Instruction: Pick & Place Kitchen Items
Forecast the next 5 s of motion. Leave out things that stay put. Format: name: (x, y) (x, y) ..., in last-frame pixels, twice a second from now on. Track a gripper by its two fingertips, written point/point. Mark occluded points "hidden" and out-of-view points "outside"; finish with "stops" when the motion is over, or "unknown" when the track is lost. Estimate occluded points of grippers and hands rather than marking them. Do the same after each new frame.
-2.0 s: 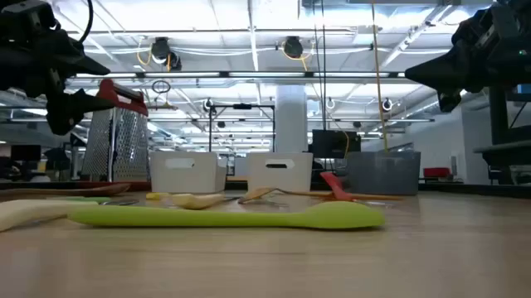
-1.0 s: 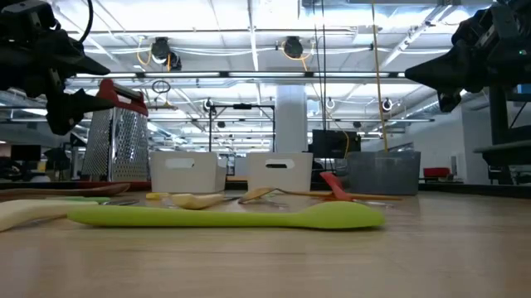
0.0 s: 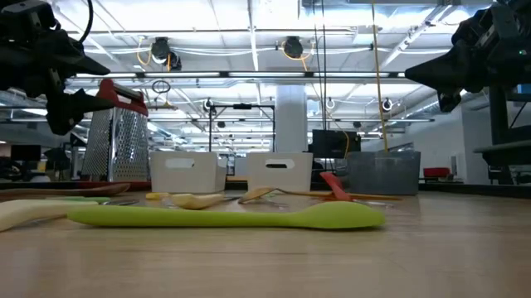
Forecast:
robot's left gripper: (115, 106)/(108, 75) (122, 106)/(118, 84) (132, 64)/(125, 38) (157, 60)/(152, 35) (122, 112)/(118, 99) (118, 114)/(121, 99) (110, 115)/(112, 92) (121, 110)/(131, 73) (72, 168)/(85, 158) (67, 182)/(73, 179) (80, 180)/(79, 184)

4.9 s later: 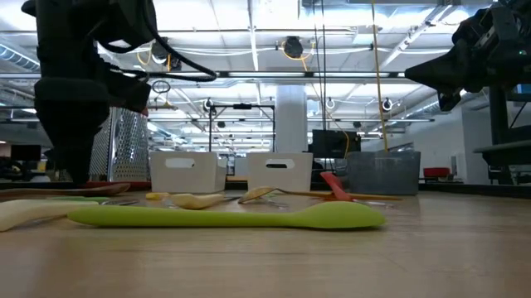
green-handled metal utensil: (56, 201) (56, 201) (56, 201) (56, 201) (55, 198) (53, 194) (51, 194) (52, 182) (54, 163) (180, 86) (256, 58)
robot's left gripper: (79, 180)/(79, 184) (81, 180)/(80, 184) (68, 196)/(69, 202) (71, 205)/(76, 211) (75, 216)/(78, 223) (78, 219)/(78, 219) (73, 205)/(73, 205) (68, 204)/(69, 204) (91, 178)/(91, 178) (250, 61)/(250, 61) (262, 66)/(262, 65)

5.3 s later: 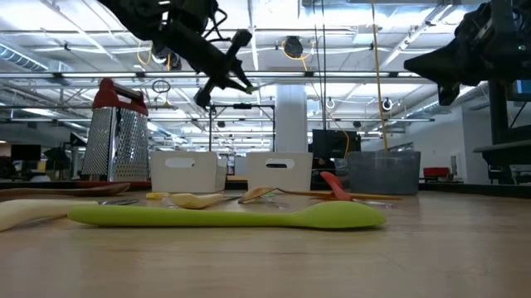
green-handled metal utensil: (256, 86) (231, 109) (207, 119) (198, 123) (200, 134) (194, 151) (188, 157) (183, 162) hidden hidden hidden
robot's left gripper: (253, 88)/(253, 88) (228, 122)/(228, 122) (215, 127)/(215, 127) (195, 121)/(195, 121) (207, 146)/(208, 146) (199, 149)/(202, 148) (197, 149)/(201, 148) (189, 150)/(204, 147) (201, 146)/(217, 139) (225, 90)/(236, 82) (229, 36)/(239, 21)

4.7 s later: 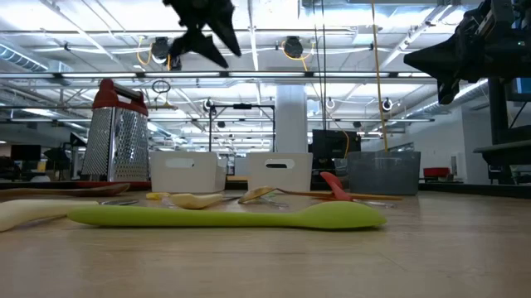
robot's left gripper: (228, 66)/(239, 55) (230, 26)/(238, 11) (201, 24)/(204, 5) (165, 31)/(163, 10) (141, 87)/(142, 66) (137, 96)/(142, 74) (168, 94)/(182, 72) (158, 131)/(182, 120) (169, 168)/(194, 161) (153, 190)/(180, 185) (151, 200)/(177, 197)

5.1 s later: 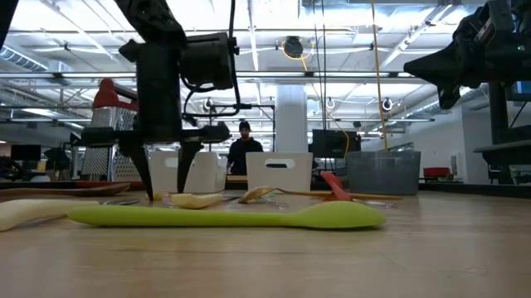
yellow-handled utensil: (161, 198) (158, 198) (158, 198) (157, 198) (156, 198) (156, 198) (155, 196) (157, 191) (174, 164) (201, 124) (227, 84)
robot's left gripper: (151, 207)/(178, 204) (151, 214)/(161, 213) (158, 210)/(159, 210) (151, 210)/(156, 210) (139, 191)/(168, 189) (150, 186)/(177, 184) (143, 215)/(168, 216) (163, 211)/(165, 211) (171, 181)/(173, 181) (210, 111)/(211, 110) (227, 84)/(228, 83)

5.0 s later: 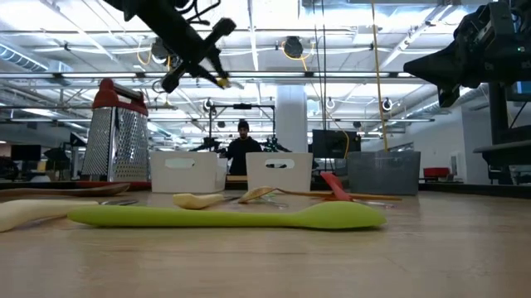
yellow-handled utensil: (227, 84) (205, 108) (195, 116) (195, 121) (193, 136) (192, 150) (190, 161) hidden hidden hidden hidden
robot's left gripper: (227, 84)/(228, 83) (204, 111)/(205, 110) (197, 112)/(198, 111) (203, 129)/(204, 129) (193, 150)/(194, 150) (191, 160)/(193, 160) (191, 159)/(199, 159) (188, 157)/(202, 157) (210, 121)/(221, 117) (241, 96)/(253, 88) (286, 80)/(301, 65)

